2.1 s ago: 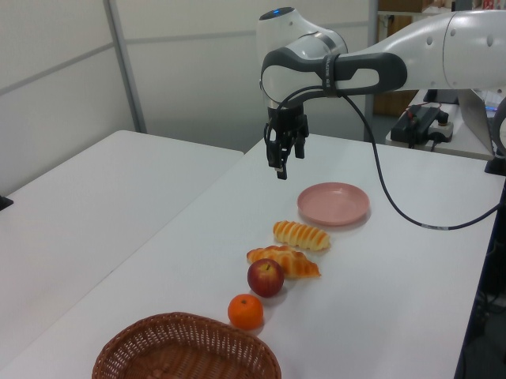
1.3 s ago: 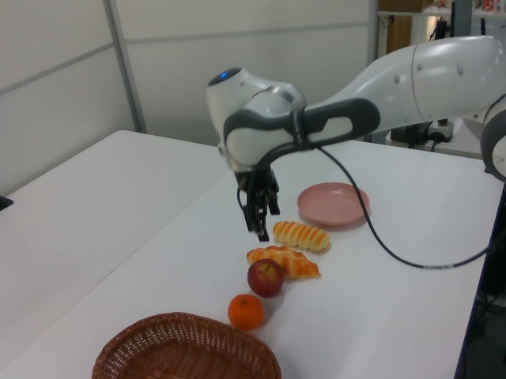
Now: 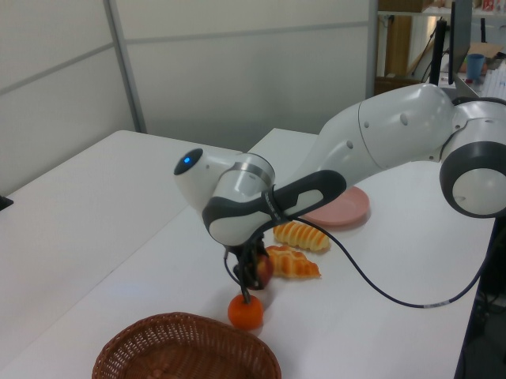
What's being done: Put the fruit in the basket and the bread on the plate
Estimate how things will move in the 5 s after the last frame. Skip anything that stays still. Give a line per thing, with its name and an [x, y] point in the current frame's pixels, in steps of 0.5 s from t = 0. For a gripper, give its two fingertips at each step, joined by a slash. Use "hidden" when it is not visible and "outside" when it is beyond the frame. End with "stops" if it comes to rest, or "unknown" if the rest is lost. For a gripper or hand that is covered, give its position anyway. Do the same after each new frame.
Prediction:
red apple: [255, 270] [203, 290] [199, 352] [201, 359] stops
golden croissant: [285, 262] [285, 262] [285, 262] [285, 262] [285, 262] [285, 262] [285, 262] [284, 259] [289, 221] [318, 199] [330, 208]
gripper: [267, 260]/[262, 288] [216, 275]/[209, 308] [214, 345]/outside [205, 307]/[198, 351] [254, 223]/[238, 252] [280, 232]/[268, 261] [282, 249]/[276, 268] [279, 254]/[277, 259] [284, 213]/[282, 217] [325, 183]/[322, 188] [331, 189]/[324, 201]

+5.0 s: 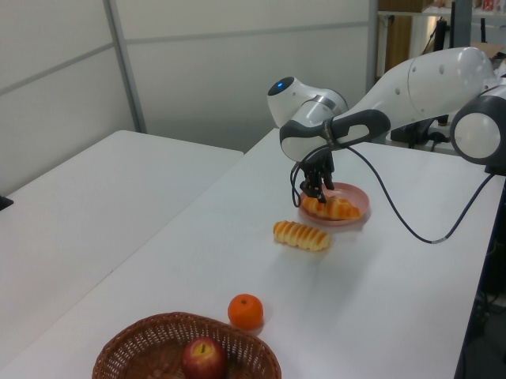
orange: [246, 312] [246, 312] [246, 312] [246, 312] [246, 313] [244, 312] [236, 294] [204, 285] [176, 332] [169, 348] [169, 348]
gripper: [331, 189]/[324, 201] [310, 174]/[294, 194] [263, 225]/[254, 252] [249, 275]/[244, 308] [250, 296]/[245, 329] [250, 299]/[246, 326] [244, 280]/[239, 305] [202, 267]/[193, 293] [175, 324]/[165, 356] [173, 295]/[158, 333] [240, 225]/[222, 253]

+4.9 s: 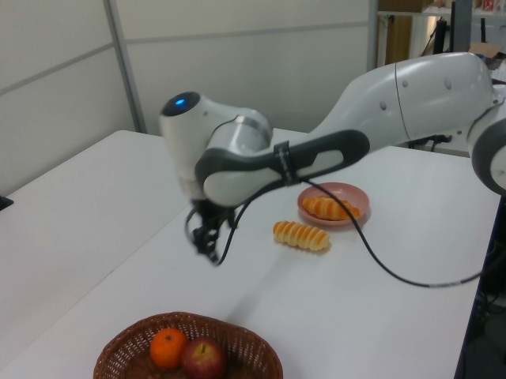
striped bread roll: [301, 235] [301, 235] [303, 233] [304, 223] [322, 187] [341, 175] [342, 192] stops
gripper: [230, 231]/[212, 261] [283, 219]/[269, 245] [300, 223]/[290, 247] [299, 222]/[294, 232] [315, 180]/[310, 186] [339, 168]/[334, 173] [348, 168]/[336, 181] [335, 157]/[313, 173] [288, 134]/[265, 150] stops

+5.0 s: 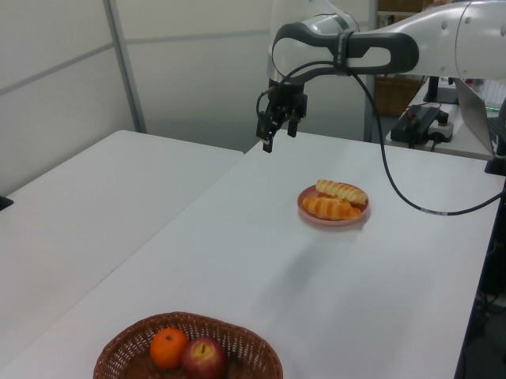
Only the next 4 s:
gripper: [291, 137]/[268, 151] [296, 130]/[273, 145] [296, 130]/[273, 144] [298, 130]/[275, 145] stops

